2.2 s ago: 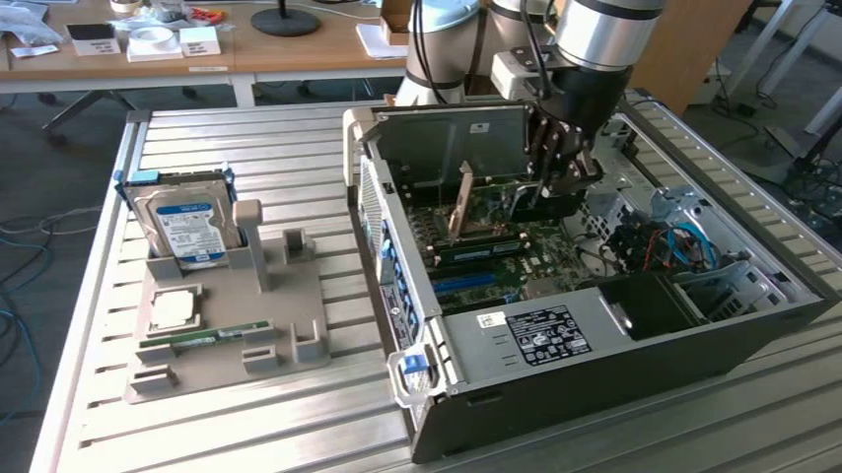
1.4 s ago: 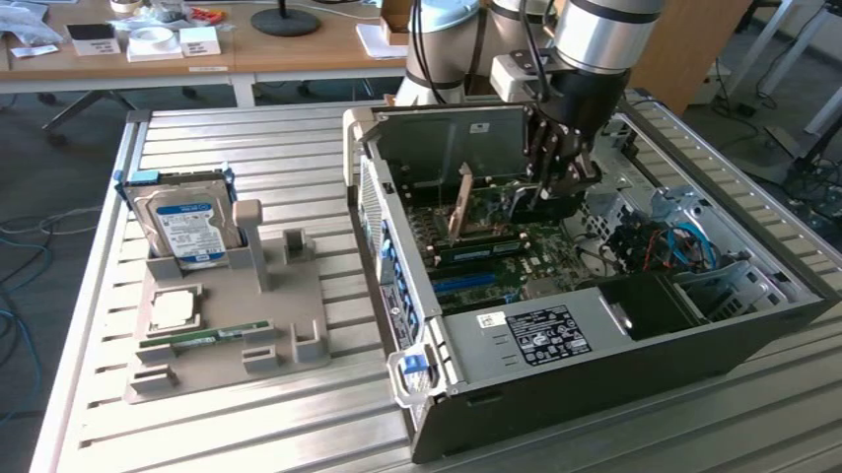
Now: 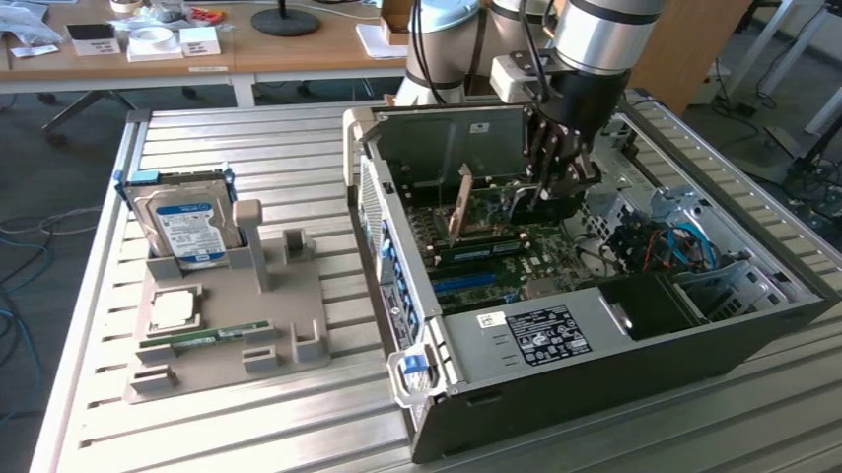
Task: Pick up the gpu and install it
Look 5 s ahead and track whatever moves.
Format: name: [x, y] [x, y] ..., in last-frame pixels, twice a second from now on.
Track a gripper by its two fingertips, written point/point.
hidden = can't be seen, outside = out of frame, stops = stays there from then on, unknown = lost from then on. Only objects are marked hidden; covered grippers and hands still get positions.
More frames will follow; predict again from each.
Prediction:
graphics card with metal bracket: [514, 206] [513, 208] [512, 210] [511, 212] [510, 214] [509, 216] [508, 218] stops

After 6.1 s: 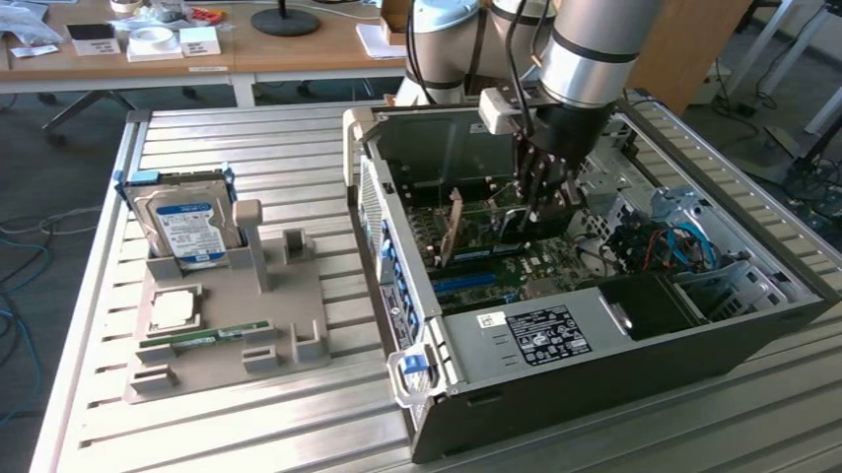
graphics card with metal bracket: [504, 227] [502, 231] [500, 234] [498, 234] [496, 235] [494, 236] [493, 236] [492, 240] [490, 242] stops
gripper: [522, 217]/[527, 227] [520, 220]/[525, 230] [518, 222]/[524, 232] [515, 223]/[521, 233] [513, 223]/[519, 233] [511, 224]/[516, 234] [512, 226]/[517, 236] [510, 230]/[515, 240] [508, 232]/[514, 243] stops

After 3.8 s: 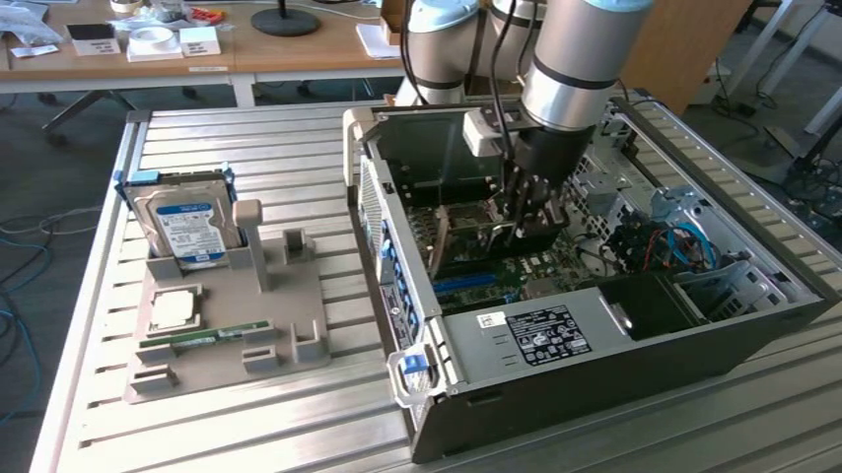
graphics card with metal bracket: [491, 242] [489, 243] [487, 243] [485, 244] [484, 245] [481, 247] [478, 248] [476, 250] stops
gripper: [509, 231]/[514, 242] [507, 233]/[512, 243] [503, 233]/[508, 244] [501, 234]/[507, 245] [501, 236]/[506, 247] [497, 238]/[502, 248] [495, 238]/[500, 249] [493, 240]/[498, 251] stops

